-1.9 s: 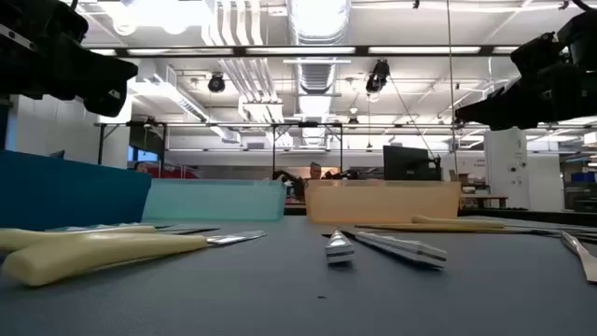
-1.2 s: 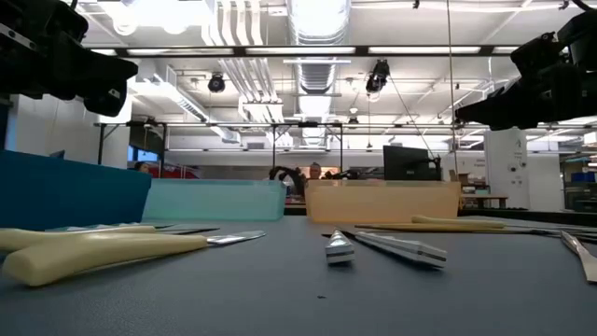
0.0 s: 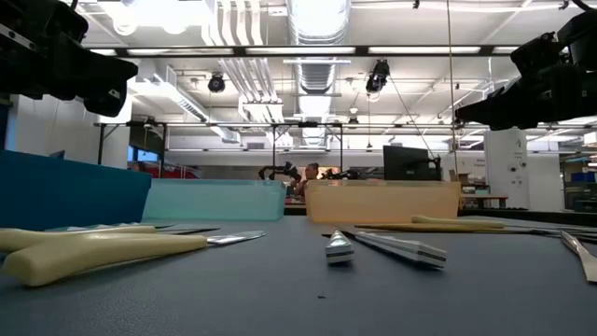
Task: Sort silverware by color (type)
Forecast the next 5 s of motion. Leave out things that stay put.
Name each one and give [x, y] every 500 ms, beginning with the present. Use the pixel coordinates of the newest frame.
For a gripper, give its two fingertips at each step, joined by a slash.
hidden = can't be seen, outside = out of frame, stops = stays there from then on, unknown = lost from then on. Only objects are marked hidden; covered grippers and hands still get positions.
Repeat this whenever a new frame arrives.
robot's left gripper: [134, 71]/[134, 71] [134, 70]/[134, 70] [134, 71]/[134, 71] outside outside outside [192, 9]/[192, 9] [192, 18]/[192, 18] [191, 30]/[191, 30] stops
robot's right gripper: [458, 132]/[456, 133] [458, 132]/[456, 133] [458, 132]/[456, 132] [450, 118]/[450, 121] [444, 103]/[444, 108] [437, 84]/[438, 88] [435, 99]/[435, 102] [455, 142]/[454, 145] [465, 150]/[465, 153] [429, 121]/[428, 124] [491, 168]/[490, 169]

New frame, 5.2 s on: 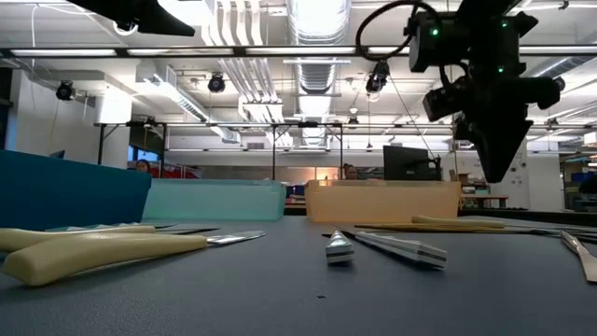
cream-handled knife: [487, 224] [487, 224] [487, 224] [487, 224] [487, 224] [487, 224] [487, 224] [485, 222] [452, 192] [382, 124] [321, 111]
robot's right gripper: [497, 182]/[495, 183] [492, 206]/[490, 205] [475, 174]/[474, 174] [474, 188]/[468, 187] [481, 208]/[475, 205] [489, 228]/[481, 223] [486, 232]/[480, 228] [483, 231]/[482, 230] [459, 201]/[458, 201] [372, 119]/[372, 119] [312, 108]/[312, 108]

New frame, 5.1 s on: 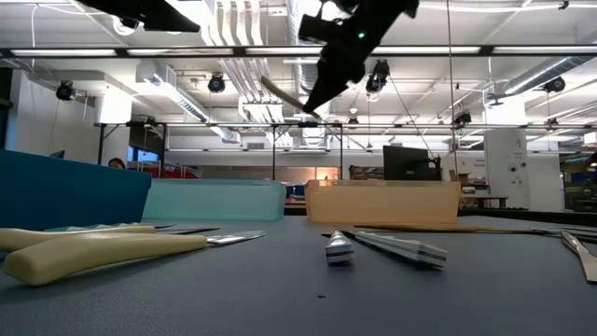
cream-handled knife: [309, 111] [323, 129] [354, 145] [358, 151] [361, 163] [354, 166] [360, 179] [364, 187] hidden hidden hidden
robot's right gripper: [306, 112]/[306, 112] [323, 131]/[323, 131] [352, 145]/[351, 145] [356, 148]/[355, 148] [356, 162]/[356, 161] [348, 164]/[348, 164] [356, 178]/[356, 177] [361, 197]/[361, 196] [361, 208]/[361, 208] stops

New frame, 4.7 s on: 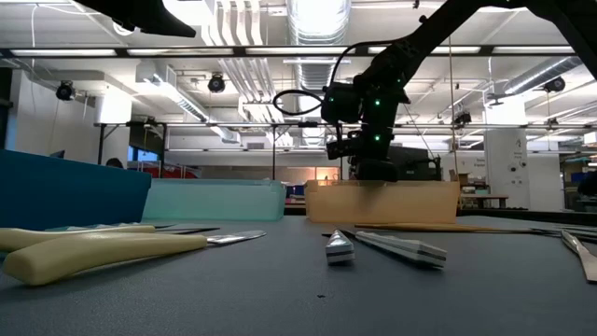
robot's left gripper: [194, 34]/[194, 34] [194, 34]/[194, 34] [205, 27]/[205, 27] [219, 60]/[219, 60] [220, 64]/[220, 64] [227, 55]/[227, 55] [236, 32]/[236, 32] [241, 15]/[241, 15] [247, 6]/[247, 6] [257, 40]/[257, 40] [260, 62]/[260, 62]
robot's right gripper: [361, 209]/[360, 207] [357, 198]/[356, 196] [341, 125]/[341, 125] [341, 83]/[341, 83] [369, 106]/[369, 106] [393, 97]/[393, 97] [499, 106]/[499, 106] outside outside outside outside

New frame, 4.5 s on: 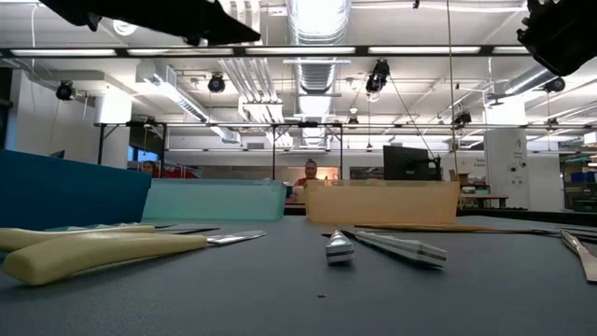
cream-handled knife: hidden hidden hidden hidden hidden hidden hidden hidden hidden [510, 84] [393, 38]
robot's left gripper: [257, 40]/[257, 40] [260, 62]/[260, 62] [258, 45]/[258, 45] [260, 34]/[260, 34] [261, 31]/[261, 31] [261, 30]/[261, 30] [261, 30]/[261, 30] [261, 28]/[261, 28] outside outside outside
robot's right gripper: outside outside outside outside outside outside outside outside outside [474, 78]/[473, 80] outside

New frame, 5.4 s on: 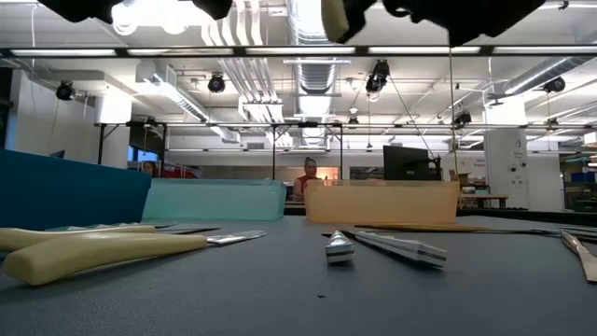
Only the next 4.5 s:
cream-handled knife: [333, 9] hidden hidden [227, 4] [216, 4] hidden hidden [75, 79] [59, 117] [57, 128]
robot's left gripper: outside outside outside outside outside outside outside [146, 67]/[146, 67] [102, 121]/[102, 121] [86, 140]/[86, 140]
robot's right gripper: outside outside outside outside outside outside outside [225, 7]/[217, 37] [227, 17]/[219, 44] [229, 20]/[220, 48]

